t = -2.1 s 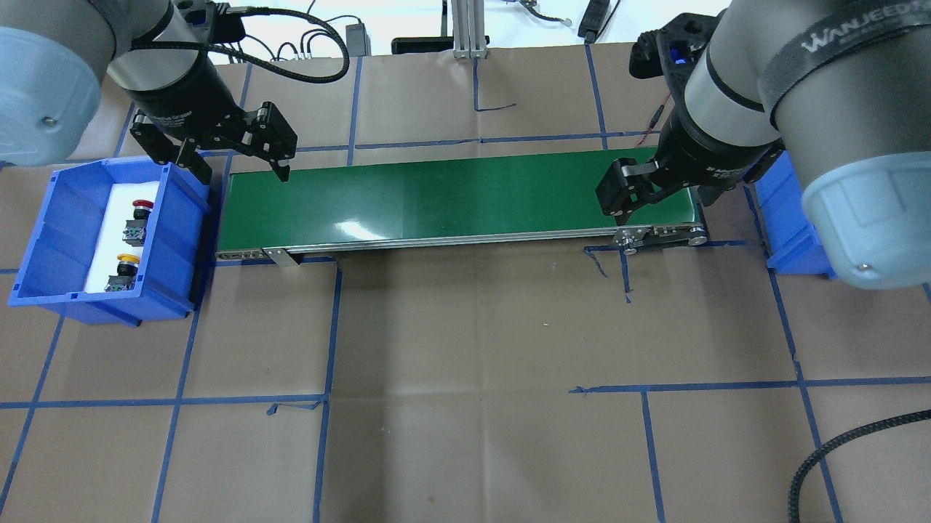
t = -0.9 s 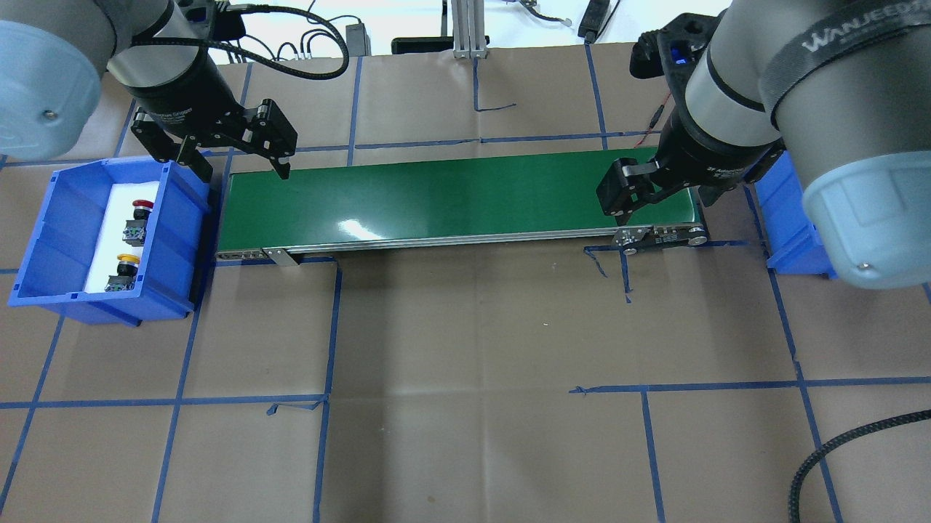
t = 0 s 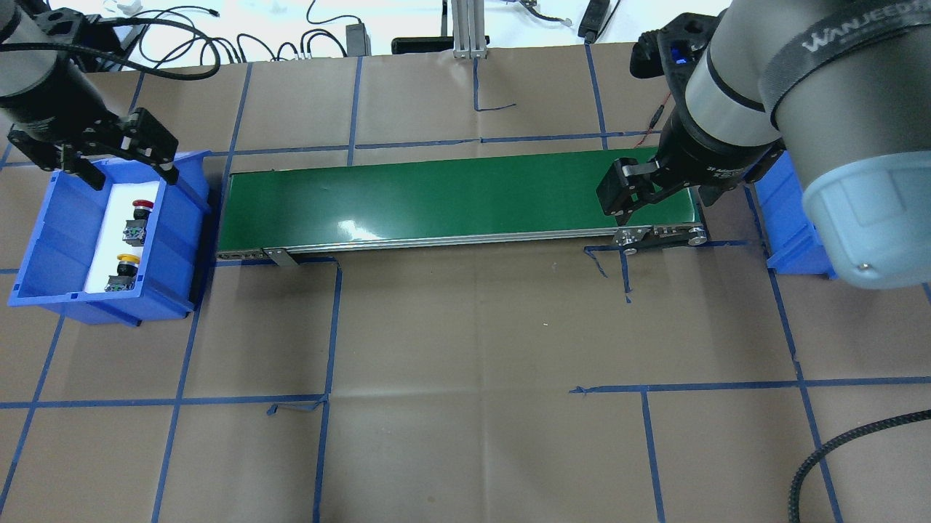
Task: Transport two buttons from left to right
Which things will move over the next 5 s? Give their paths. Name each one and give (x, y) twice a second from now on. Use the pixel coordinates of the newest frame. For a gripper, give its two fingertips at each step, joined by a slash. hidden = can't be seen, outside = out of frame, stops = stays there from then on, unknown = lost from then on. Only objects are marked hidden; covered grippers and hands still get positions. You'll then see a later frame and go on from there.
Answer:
yellow-capped push button: (124, 272) (124, 272) (124, 272) (124, 272) (124, 272) (124, 272) (124, 272) (113, 266) (61, 240) (47, 199) (124, 167)
robot's left gripper: (103, 181)/(172, 176) (10, 204)/(75, 200) (4, 212)/(62, 210) (49, 232)/(103, 231) (84, 249)/(133, 249) (100, 262)/(148, 262) (101, 270)/(146, 269) (116, 275)/(137, 275) (65, 242)/(88, 241) (30, 193)/(55, 193) (129, 158)/(154, 157)

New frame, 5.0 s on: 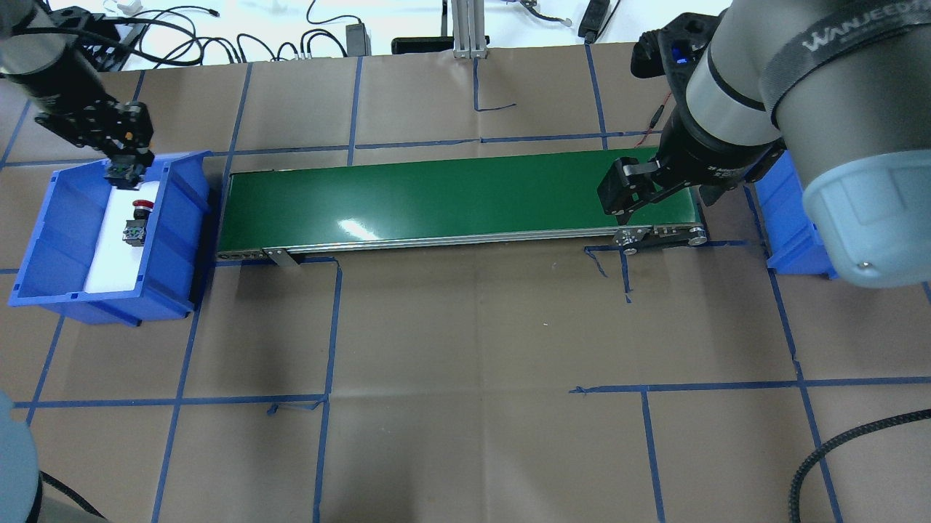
yellow-capped push button: (128, 166) (214, 168) (257, 193) (269, 203) (280, 204) (292, 204) (309, 202) (323, 201) (336, 200) (347, 200) (360, 199)
robot's left gripper: (134, 157)/(160, 157) (225, 166)/(248, 166) (249, 193)/(271, 194) (248, 195)/(278, 195) (215, 170)/(269, 171) (171, 149)/(234, 149) (153, 151)/(217, 150) (93, 161)/(153, 161) (37, 177)/(93, 178) (56, 186)/(108, 188) (83, 201)/(131, 203)
robot's right gripper: (622, 215)/(701, 199) (622, 216)/(700, 199) (622, 216)/(701, 199) (622, 215)/(701, 199) (626, 213)/(704, 197) (641, 207)/(720, 193) stops

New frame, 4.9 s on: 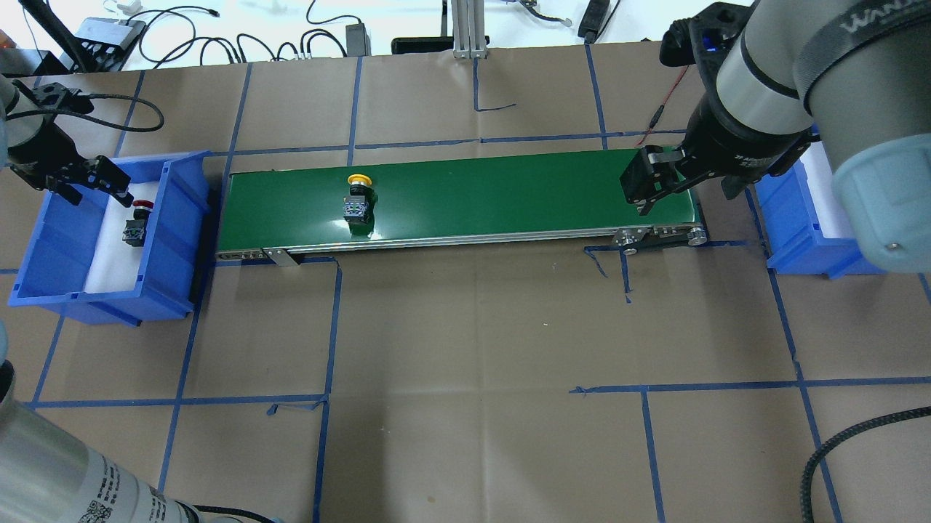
yellow-capped push button: (358, 199) (368, 198) (382, 198) (394, 197) (405, 196) (417, 195) (428, 194) (438, 193) (451, 192) (465, 192) (479, 191)
red-capped push button: (138, 222) (138, 222) (138, 222) (115, 208) (91, 192) (66, 176) (123, 158) (182, 140) (207, 145) (230, 170) (247, 195)
robot's left gripper: (76, 197)/(124, 199) (99, 211)/(146, 214) (114, 222)/(158, 225) (121, 222)/(149, 224) (99, 202)/(122, 204) (46, 169)/(72, 170) (106, 141)/(134, 141) (198, 140)/(225, 140) (206, 145)/(233, 145) (224, 181)/(249, 183) (237, 197)/(260, 200)
robot's right gripper: (643, 206)/(722, 192) (643, 206)/(722, 192) (642, 207)/(722, 193) (642, 207)/(721, 193) (642, 208)/(721, 194) (641, 208)/(720, 194) (641, 207)/(720, 193) (638, 198)/(718, 184) (627, 208)/(703, 195) (593, 173)/(661, 163) (574, 163)/(637, 156)

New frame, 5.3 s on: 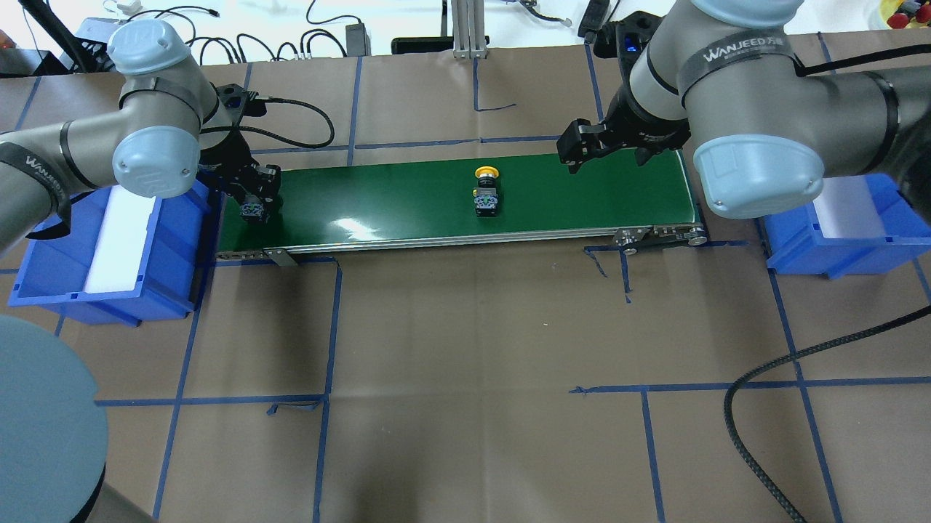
yellow-capped push button: (486, 190) (495, 190) (511, 189) (523, 188) (536, 187) (549, 187) (562, 186) (575, 183) (586, 178) (602, 166) (735, 125)
red-capped push button: (255, 199) (255, 199) (256, 198) (267, 200) (280, 199) (293, 198) (306, 198) (318, 197) (331, 197) (345, 196) (358, 195)
robot's left gripper: (244, 201)/(267, 203) (244, 198)/(266, 200) (244, 200)/(267, 201) (226, 187)/(271, 189) (199, 163)/(255, 164) (195, 156)/(260, 153) (196, 161)/(266, 160) (205, 159)/(275, 158) stops
robot's right gripper: (574, 166)/(636, 159) (575, 167)/(637, 161) (577, 168)/(638, 162) (578, 169)/(640, 163) (577, 175)/(638, 170) (565, 158)/(621, 158) (558, 159)/(611, 160) (557, 172)/(608, 173) (567, 191)/(605, 191) (587, 173)/(610, 172) (699, 121)/(727, 120)

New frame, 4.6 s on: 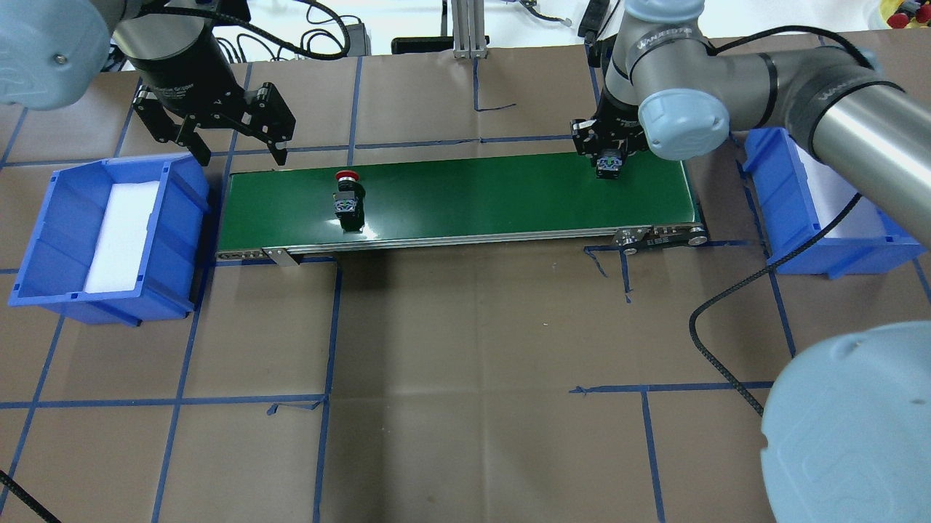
yellow-capped push button: (610, 157) (759, 119) (850, 119) (871, 155) (856, 187) (843, 207) (835, 213) stops
red-capped push button: (348, 196) (359, 195) (372, 194) (385, 193) (397, 192) (409, 191) (423, 190) (438, 189) (451, 187) (465, 187) (479, 186)
robot's right gripper: (595, 165)/(619, 163) (727, 115)/(754, 113) (849, 114)/(877, 111) (853, 156)/(879, 153) (837, 197)/(862, 194) (824, 213)/(847, 210) (818, 221)/(841, 218) (811, 222)/(846, 217) (814, 211)/(868, 204) (847, 184)/(910, 174) (787, 93)/(849, 87)

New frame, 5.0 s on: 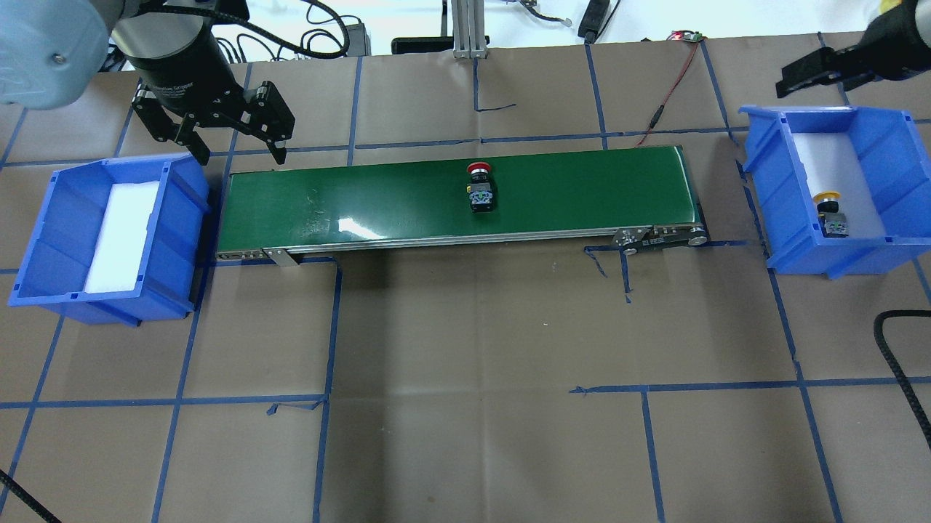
red-capped push button: (480, 186) (493, 185) (506, 185) (522, 184) (537, 182) (550, 181) (564, 181) (578, 180) (590, 180) (602, 179) (616, 179)
robot's right gripper: (781, 90)/(843, 84) (671, 96)/(733, 100) (643, 141)/(708, 141) (636, 148)/(699, 148) (629, 154)/(691, 155) (613, 151)/(672, 152) (596, 150)/(652, 151) (589, 160)/(644, 161) (583, 170)/(635, 172) (582, 175)/(632, 176) (595, 183)/(639, 182)

